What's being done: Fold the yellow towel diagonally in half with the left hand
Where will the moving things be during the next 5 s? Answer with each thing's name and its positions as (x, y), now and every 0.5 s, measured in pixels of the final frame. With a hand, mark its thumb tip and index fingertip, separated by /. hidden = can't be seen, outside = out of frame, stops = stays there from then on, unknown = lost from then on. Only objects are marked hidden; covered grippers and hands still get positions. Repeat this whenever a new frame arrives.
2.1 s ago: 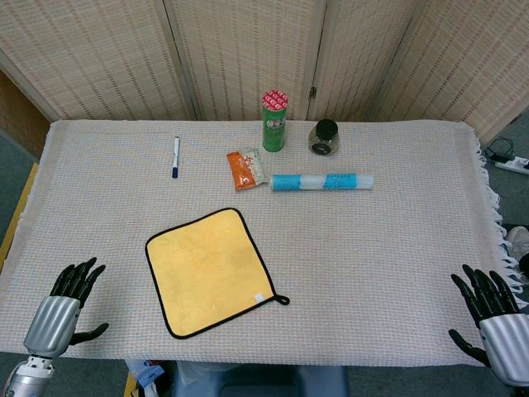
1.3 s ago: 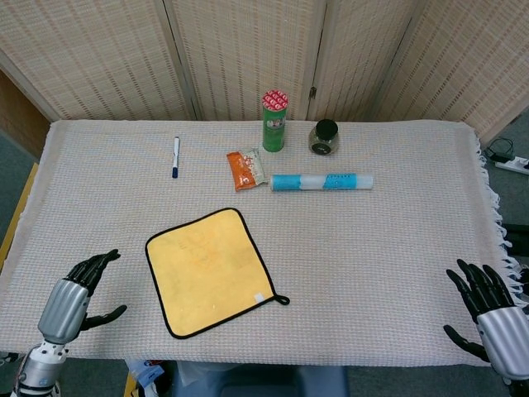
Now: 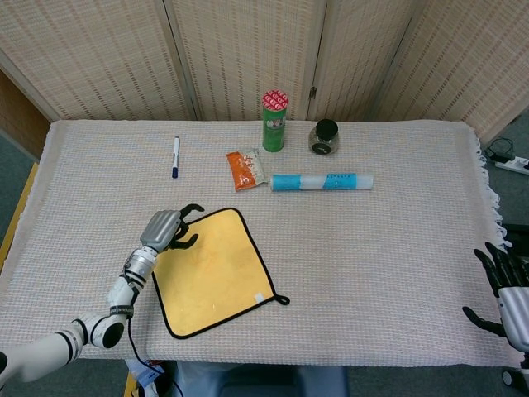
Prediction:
yellow towel with dark backing: (210, 272) (210, 272) (210, 272) (210, 272) (210, 272) (210, 272) (209, 272) (209, 275) (208, 281) (208, 288) (206, 291)
left robot hand: (198, 235)/(203, 210) (213, 232)/(219, 207) (223, 228)/(230, 205) (225, 223)/(234, 203) (228, 224)/(237, 208) (229, 223)/(236, 212) (227, 221)/(232, 213) (225, 231)/(229, 224) (222, 251)/(227, 245) (215, 281)/(221, 274) (212, 298)/(219, 291)
right robot hand: (463, 308)/(474, 250) (483, 314)/(499, 256) (496, 319)/(513, 274) (504, 322)/(521, 293) (505, 322)/(521, 293) (504, 323)/(521, 293) (499, 323)/(519, 276) (493, 326)/(512, 267) (486, 331)/(503, 270) (477, 337)/(491, 278) (473, 340)/(484, 281)

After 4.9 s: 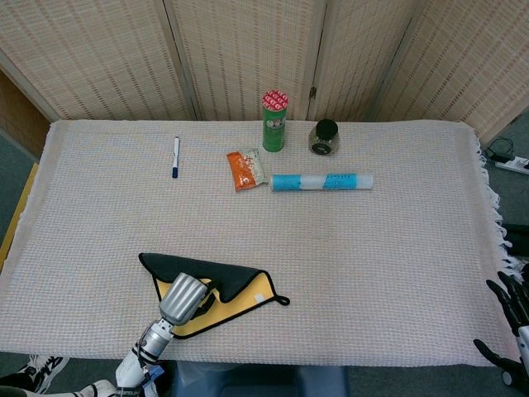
yellow towel with dark backing: (207, 290) (205, 292) (204, 295) (203, 298) (203, 300) (203, 300) (203, 300) (203, 300) (203, 299) stops
left robot hand: (213, 295)/(220, 288) (208, 309)/(214, 302) (199, 321)/(206, 314) (195, 330)/(204, 319) (185, 337)/(200, 311) (172, 333)/(184, 313) (169, 336)/(181, 319) (160, 332)/(174, 312) (159, 332)/(171, 312) (153, 325)/(164, 306) (148, 318)/(159, 299)
right robot hand: (474, 340)/(487, 281) (466, 342)/(475, 282) (460, 342)/(468, 283) (458, 343)/(464, 284) (456, 343)/(462, 284) (455, 342)/(460, 284) (452, 343)/(456, 285) stops

